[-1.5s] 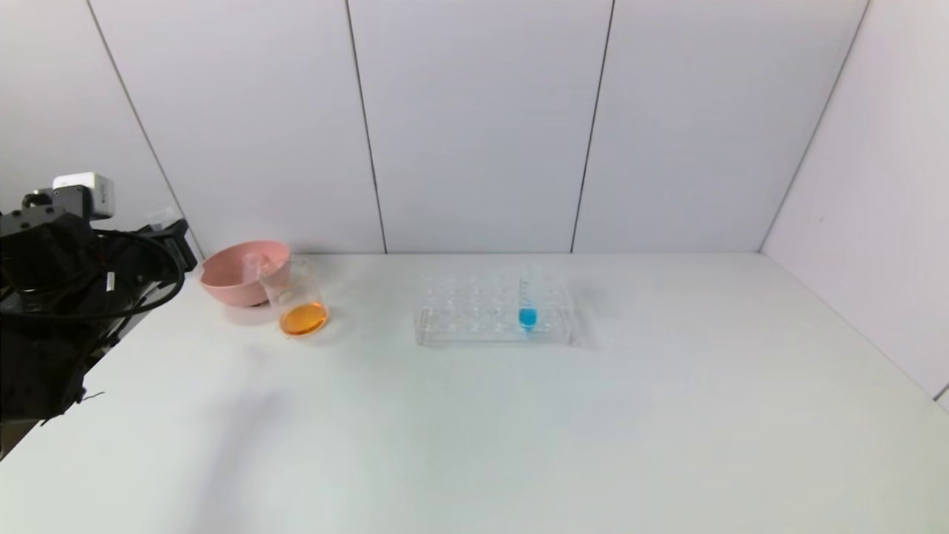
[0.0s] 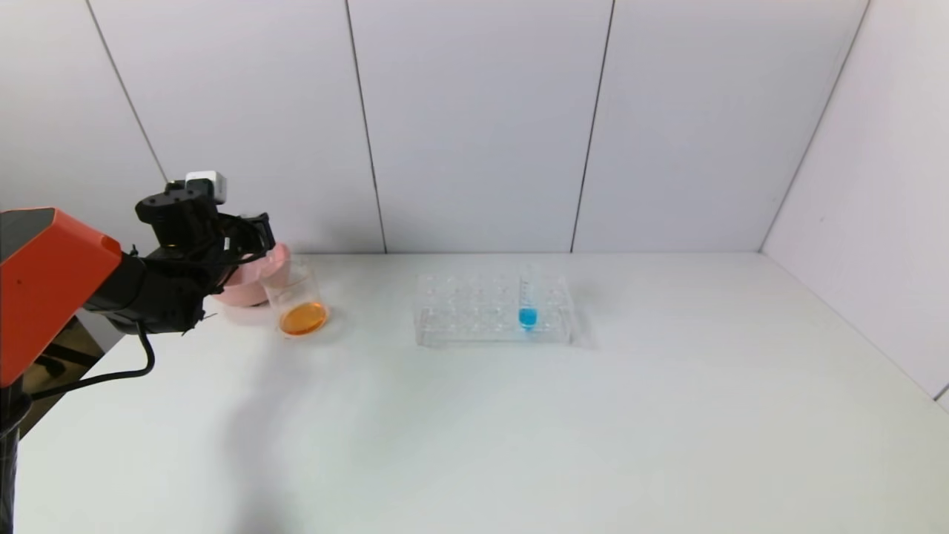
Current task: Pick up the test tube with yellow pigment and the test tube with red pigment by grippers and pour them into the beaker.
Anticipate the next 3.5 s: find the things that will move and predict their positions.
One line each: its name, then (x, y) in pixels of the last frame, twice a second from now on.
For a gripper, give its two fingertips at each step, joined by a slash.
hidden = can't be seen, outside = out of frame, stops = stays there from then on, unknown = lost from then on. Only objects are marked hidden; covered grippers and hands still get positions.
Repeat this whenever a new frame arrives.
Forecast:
empty clear test tube: (254, 242) (264, 257) stops
robot's left gripper: (242, 218)/(262, 216) (222, 216)/(276, 210) (186, 194)/(251, 189) (95, 130)/(184, 133) outside outside outside outside

